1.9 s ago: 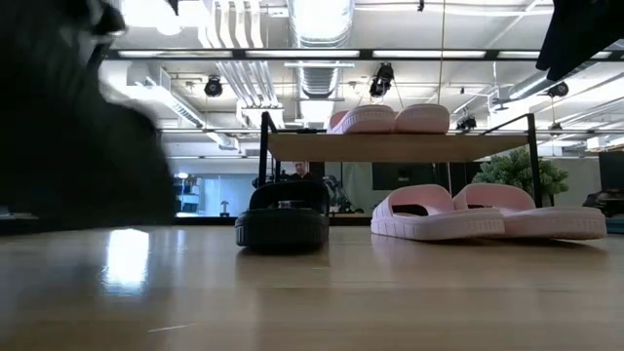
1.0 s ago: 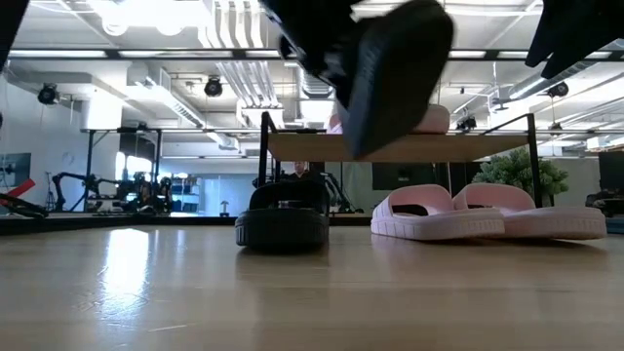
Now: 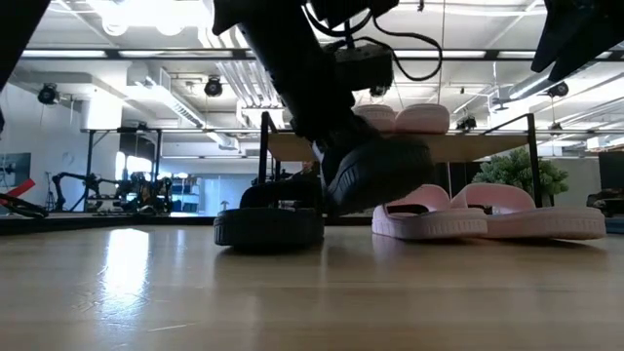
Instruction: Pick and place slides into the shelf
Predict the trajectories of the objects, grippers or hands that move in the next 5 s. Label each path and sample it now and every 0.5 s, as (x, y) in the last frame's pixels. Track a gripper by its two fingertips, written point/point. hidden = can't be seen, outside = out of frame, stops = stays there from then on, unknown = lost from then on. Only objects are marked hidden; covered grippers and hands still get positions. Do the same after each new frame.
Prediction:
black slide sandal: (375, 174) (367, 170) (364, 175) (361, 179) (369, 181) (364, 190) (363, 209) (366, 218) stops
pink slide sandal: (427, 214) (427, 214) (427, 214) (427, 214) (445, 215) stops
robot's left gripper: (355, 167)/(355, 167) (344, 159)/(345, 159) (337, 167)/(337, 167) (341, 177)/(341, 177) (351, 177)/(351, 177) (346, 182)/(346, 182) (350, 174)/(360, 184) (345, 133)/(361, 129) (227, 119)/(235, 109) (218, 144)/(219, 144) (230, 223)/(230, 223)

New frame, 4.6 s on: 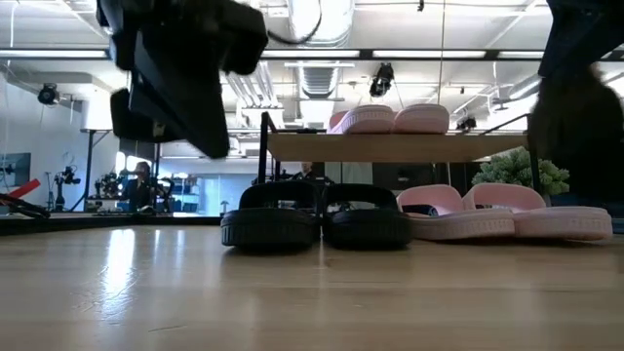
black slide sandal: (272, 218) (281, 217) (290, 215) (289, 215) (289, 215) (289, 215) (289, 215) (289, 215) (290, 215) (293, 215) (296, 215)
pink slide sandal: (532, 214) (532, 214) (531, 214) (531, 214) (531, 214) (531, 214) (526, 214) (518, 214) stops
robot's left gripper: (224, 146)/(224, 145) (241, 233)/(241, 233) (282, 227)/(282, 227) (278, 223)/(278, 223) (277, 153)/(277, 153) (245, 183)/(245, 183) (241, 190)/(241, 190) (241, 190)/(241, 190) (248, 208)/(248, 208) (274, 214)/(274, 214) (303, 176)/(303, 176)
robot's right gripper: (544, 77)/(558, 83) (545, 77)/(558, 83) (545, 77)/(558, 83) (586, 81)/(600, 89) outside outside (603, 220)/(603, 220) (570, 225)/(571, 225) (562, 206)/(563, 206) (555, 197)/(555, 197) (563, 183)/(563, 183)

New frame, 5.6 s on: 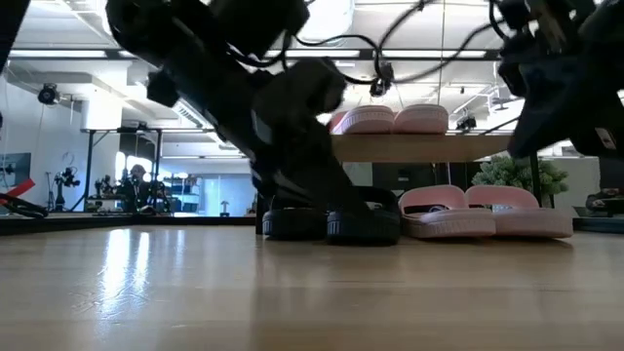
robot's left gripper: (362, 204)/(362, 204) (381, 211)/(381, 211) (397, 159)/(397, 159) (319, 187)/(319, 187) (321, 184)/(321, 184) (318, 187)/(318, 187) (307, 204)/(307, 204) (312, 223)/(312, 223) (316, 220)/(316, 220) (316, 189)/(316, 189) (236, 164)/(236, 164)
robot's right gripper: (513, 154)/(513, 154) (510, 148)/(510, 148) (511, 183)/(511, 183) (471, 225)/(471, 225) (460, 210)/(460, 210) (544, 219)/(545, 219) (548, 212)/(548, 212) (524, 164)/(525, 164) (524, 164)/(524, 164) (489, 146)/(490, 147) (388, 191)/(388, 191)

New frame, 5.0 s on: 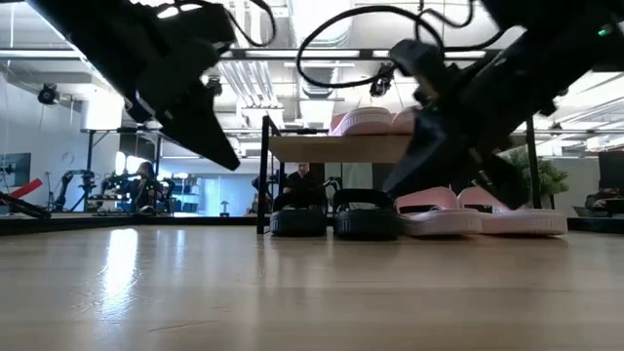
pink slide sandal: (508, 213) (508, 213) (508, 213) (508, 213) (507, 213) (505, 213) (502, 213) (492, 213) stops
robot's left gripper: (236, 164)/(236, 164) (215, 156)/(215, 156) (212, 161)/(212, 161) (210, 164)/(210, 164) (204, 177)/(204, 177) (210, 173)/(210, 173) (216, 167)/(216, 167) (215, 169)/(215, 169) (253, 181)/(253, 181) (303, 224)/(303, 224) (298, 222)/(298, 222)
robot's right gripper: (388, 191)/(388, 191) (361, 210)/(361, 211) (339, 201)/(339, 202) (435, 223)/(435, 223) (424, 225)/(425, 225) (543, 204)/(543, 204) (572, 232)/(572, 232) (533, 222)/(534, 222) (497, 197)/(497, 197) (453, 135)/(453, 135) (452, 149)/(452, 149)

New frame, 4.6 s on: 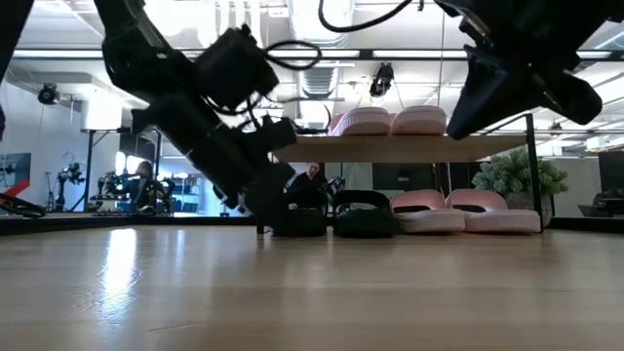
robot's left gripper: (301, 229)/(301, 229) (302, 219)/(302, 219) (239, 153)/(239, 153) (232, 120)/(232, 120) (232, 122)/(232, 122) (263, 82)/(263, 82) outside outside (189, 31)/(189, 31) (158, 60)/(158, 60) (139, 50)/(139, 50)
robot's right gripper: (451, 135)/(451, 135) (447, 153)/(448, 153) (366, 200)/(366, 200) (348, 220)/(348, 220) (349, 212)/(349, 212) (346, 78)/(346, 78) outside (512, 9)/(511, 10) (513, 32)/(513, 33) (526, 27)/(525, 28) outside/(537, 0)

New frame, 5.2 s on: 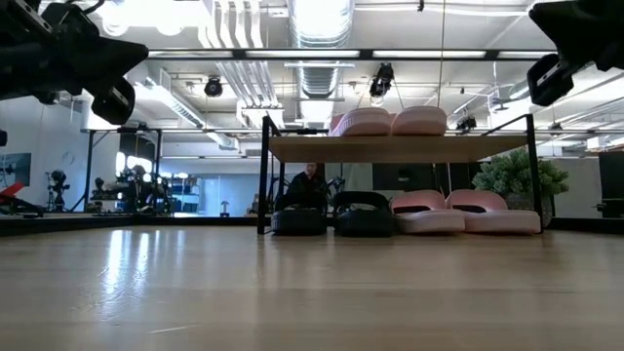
robot's left gripper: (143, 55)/(143, 55) (143, 55)/(143, 55) (143, 55)/(143, 55) (143, 55)/(143, 55) (143, 55)/(143, 55) (143, 55)/(143, 55) (143, 55)/(143, 55) (145, 55)/(145, 55) (153, 99)/(153, 99) (147, 108)/(147, 108) (148, 92)/(148, 92)
robot's right gripper: (535, 10)/(535, 11) (533, 16)/(533, 16) (497, 44)/(496, 44) (492, 49)/(491, 49) (529, 20)/(528, 20) (515, 66)/(514, 66) stops

